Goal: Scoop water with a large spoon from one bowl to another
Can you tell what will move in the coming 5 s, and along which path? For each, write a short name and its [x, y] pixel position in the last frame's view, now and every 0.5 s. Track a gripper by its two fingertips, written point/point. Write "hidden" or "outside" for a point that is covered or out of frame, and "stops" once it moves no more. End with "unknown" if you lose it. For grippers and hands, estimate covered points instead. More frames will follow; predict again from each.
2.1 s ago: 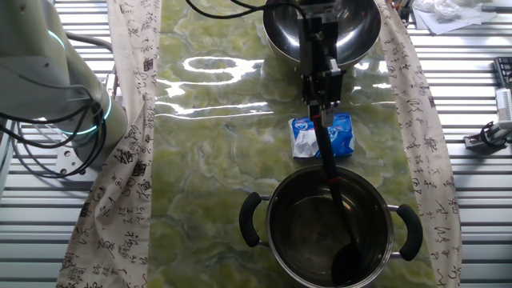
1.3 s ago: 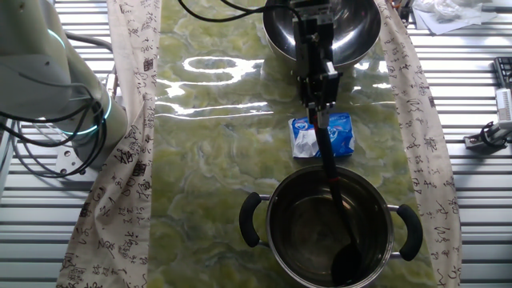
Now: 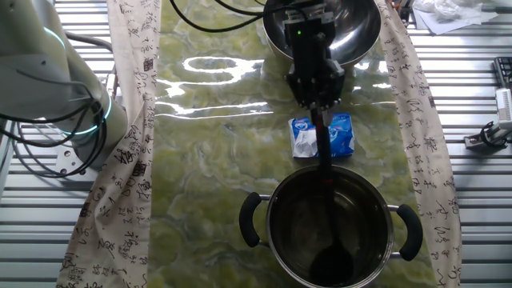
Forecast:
gripper: [318, 122]/[326, 122] [319, 121]/[329, 121] [324, 119]/[334, 118] [328, 117]/[337, 114] [331, 116]/[339, 112] [332, 116]/[340, 112] [335, 116]/[342, 112] [337, 115]/[345, 111] [338, 114]/[346, 110] [340, 113]/[349, 108] [340, 112]/[361, 101]

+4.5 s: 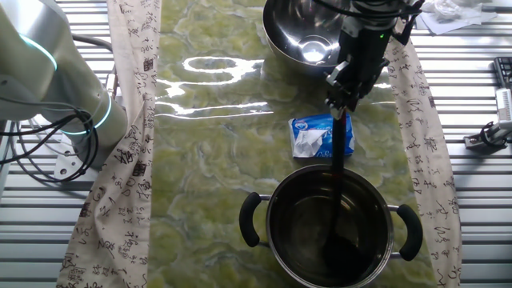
black ladle: [338, 199] [334, 204] [331, 207] stops
gripper: [340, 113]/[347, 109] [340, 112]/[356, 103] [337, 120]/[361, 106] [336, 140]/[362, 125] [337, 148]/[365, 136] [334, 157]/[363, 147] [331, 166]/[361, 156] [330, 174]/[351, 170] [329, 177]/[350, 176] [324, 180]/[345, 180] [319, 182]/[339, 182]

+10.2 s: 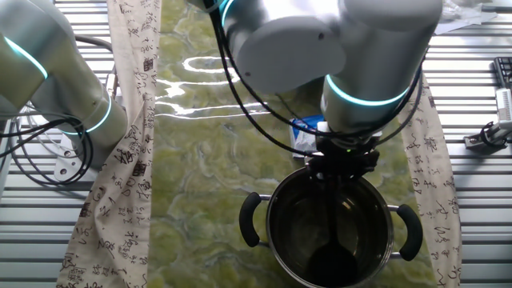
black ladle: [332, 208] [333, 208] [336, 206] [336, 199] [336, 193] [336, 186] [333, 179] [330, 171] [330, 170] [328, 169] [326, 167]
gripper: [326, 184]/[335, 184] [328, 181]/[338, 181] [332, 179]/[341, 179] [335, 175]/[344, 175] [336, 165]/[346, 165] [337, 159]/[347, 159] [336, 156]/[346, 158] [334, 149]/[344, 151] [333, 148]/[343, 151] stops

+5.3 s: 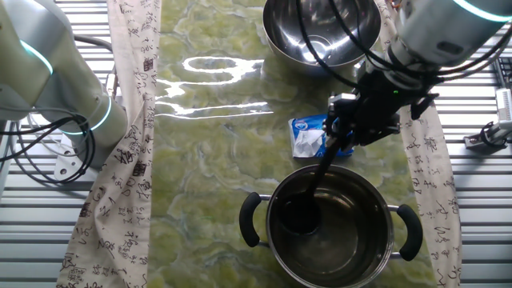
black ladle: [325, 165] [325, 162] [331, 160] [337, 158] [343, 151] [344, 149] [349, 139] [355, 129] [361, 117] [367, 101] [370, 87]
gripper: [331, 143]/[340, 146] [332, 140]/[342, 143] [338, 138]/[348, 141] [345, 134]/[355, 137] [353, 127]/[363, 131] [354, 125]/[364, 128] [360, 117]/[371, 121] [366, 105]/[376, 110] [374, 88]/[384, 93] [380, 72]/[390, 78] [383, 59]/[393, 64]

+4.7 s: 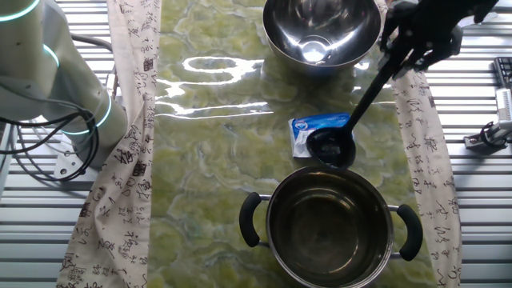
black ladle: [369, 95] [370, 82] [368, 71] [365, 61] [362, 52] [359, 46] stops
gripper: [382, 67]/[391, 73] [383, 53]/[392, 59] [381, 43]/[389, 48] [376, 32]/[385, 38] [373, 27]/[381, 32] [368, 21]/[376, 26] stops

